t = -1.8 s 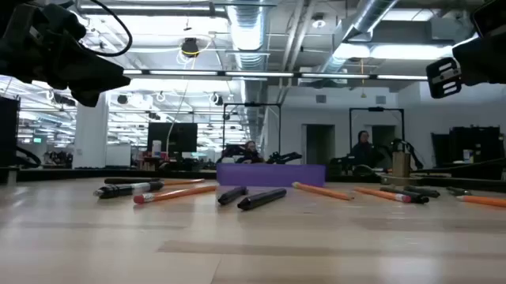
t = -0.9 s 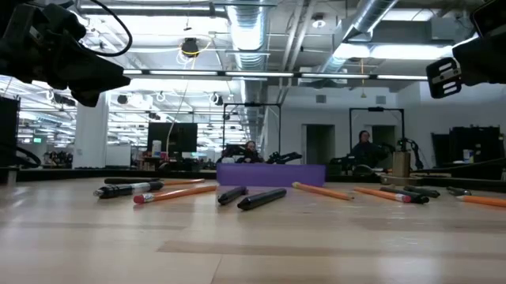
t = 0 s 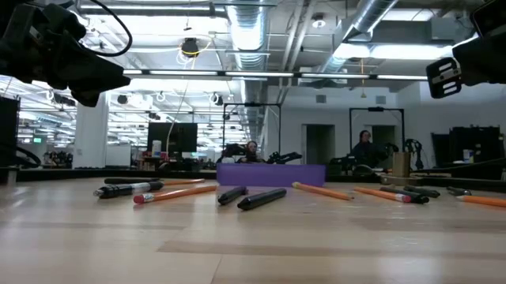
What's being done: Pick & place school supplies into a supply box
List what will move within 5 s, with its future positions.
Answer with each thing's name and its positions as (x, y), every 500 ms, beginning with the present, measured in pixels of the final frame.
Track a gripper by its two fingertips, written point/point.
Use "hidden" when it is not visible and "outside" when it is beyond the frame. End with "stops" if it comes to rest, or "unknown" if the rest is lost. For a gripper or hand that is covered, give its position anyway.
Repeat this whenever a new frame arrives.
robot's left gripper: (129, 82)/(123, 75) (129, 82)/(123, 75) (129, 81)/(123, 74) (129, 81)/(124, 72) (138, 78)/(137, 71) (129, 118)/(134, 117) (117, 156)/(123, 159) (117, 175)/(123, 178) (113, 178)/(119, 180) (106, 189)/(112, 193) (116, 184)/(117, 185)
robot's right gripper: (456, 54)/(456, 54) (456, 54)/(456, 54) (449, 37)/(449, 37) outside (410, 32)/(410, 32) (395, 57)/(395, 57) (393, 69)/(393, 69) stops

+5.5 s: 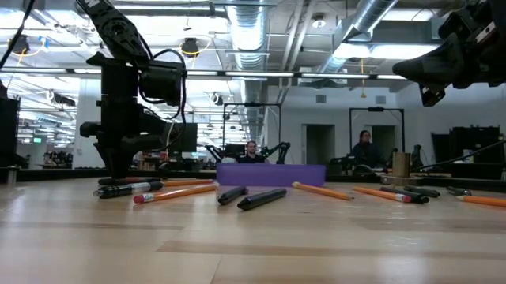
black pen: (129, 181) (134, 174) (167, 134) (220, 123) (239, 142) (246, 157) hidden hidden hidden hidden hidden
robot's left gripper: (116, 182)/(116, 182) (119, 176)/(119, 176) (153, 133)/(153, 134) (208, 123)/(209, 123) (245, 143)/(245, 143) (236, 161)/(236, 161) (235, 168)/(235, 168) (234, 164)/(238, 169) (237, 144)/(241, 150) (241, 60)/(247, 62) (203, 30)/(209, 32)
robot's right gripper: (393, 70)/(393, 70) (393, 70)/(393, 70) (393, 70)/(393, 70) (393, 70)/(393, 70) (394, 70)/(394, 70) (395, 76)/(395, 76) (395, 77)/(395, 77) (395, 77)/(395, 77) (395, 77)/(395, 77) (396, 84)/(396, 84) (396, 84)/(396, 84)

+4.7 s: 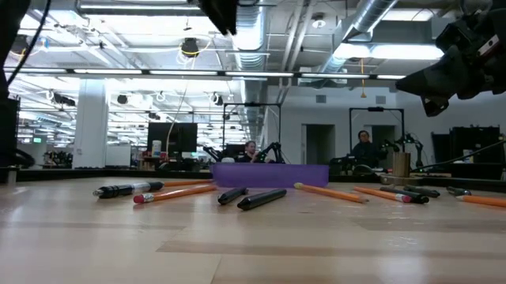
robot's left gripper: (224, 36)/(231, 36) (170, 44)/(177, 45) (107, 124)/(117, 112) (124, 141)/(137, 130) (146, 132)/(159, 124) (147, 131)/(161, 121) (149, 143)/(164, 138) (130, 154)/(148, 156) (132, 156)/(151, 157) (126, 161)/(145, 162) (128, 172)/(148, 172)

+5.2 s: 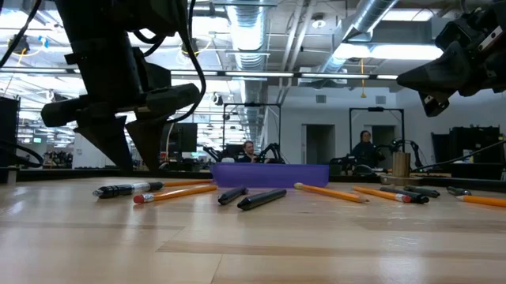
black and silver pen: (130, 189) (130, 189) (130, 189) (130, 189) (131, 189) (132, 189) (153, 164) (176, 138) (203, 115) (253, 120) (267, 133)
robot's left gripper: (130, 172)/(150, 172) (130, 172)/(150, 173) (125, 189)/(145, 191) (125, 202)/(144, 206) (122, 202)/(140, 206) (134, 205)/(137, 205) (147, 189)/(150, 189) (161, 150)/(164, 151) (206, 117)/(208, 118) (260, 121)/(261, 121) (276, 133)/(277, 133)

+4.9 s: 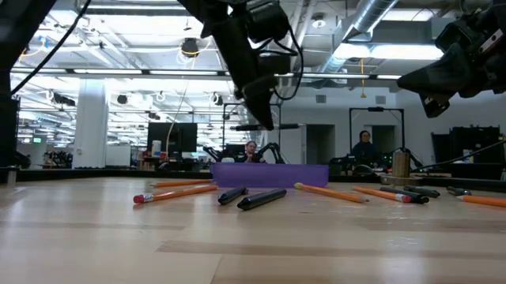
black and silver pen: (267, 127) (269, 161) hidden hidden hidden hidden hidden hidden hidden hidden hidden
robot's left gripper: (271, 130)/(272, 130) (270, 163)/(270, 164) (269, 163)/(271, 164) (258, 154)/(261, 156) (216, 126)/(219, 128) (193, 123)/(196, 125) (156, 74)/(161, 72) (177, 135)/(184, 133) (186, 164)/(193, 163) (182, 179)/(188, 180) (176, 194)/(182, 196)
robot's right gripper: (398, 84)/(398, 84) (400, 92)/(400, 92) (400, 93)/(400, 93) (400, 93)/(400, 93) (400, 93)/(400, 93) (407, 96)/(407, 96) (407, 97)/(407, 97) stops

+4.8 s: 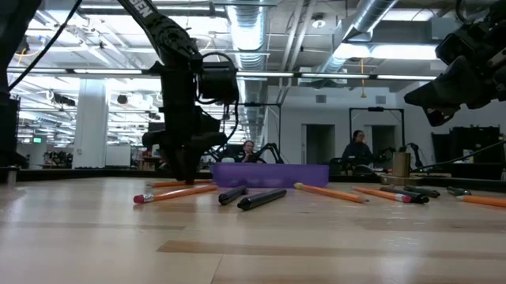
orange pencil: (181, 183) (180, 183) (179, 183) (164, 170) (164, 126) (230, 134) (259, 143) (262, 149) hidden hidden hidden
robot's left gripper: (178, 189)/(184, 191) (176, 192)/(179, 193) (174, 191)/(174, 191) (163, 171)/(163, 171) (161, 126)/(162, 126) (268, 107)/(269, 107) (267, 149)/(268, 149) (268, 150)/(269, 150) (265, 149)/(272, 150) (267, 105)/(276, 103) (193, 58)/(202, 58)

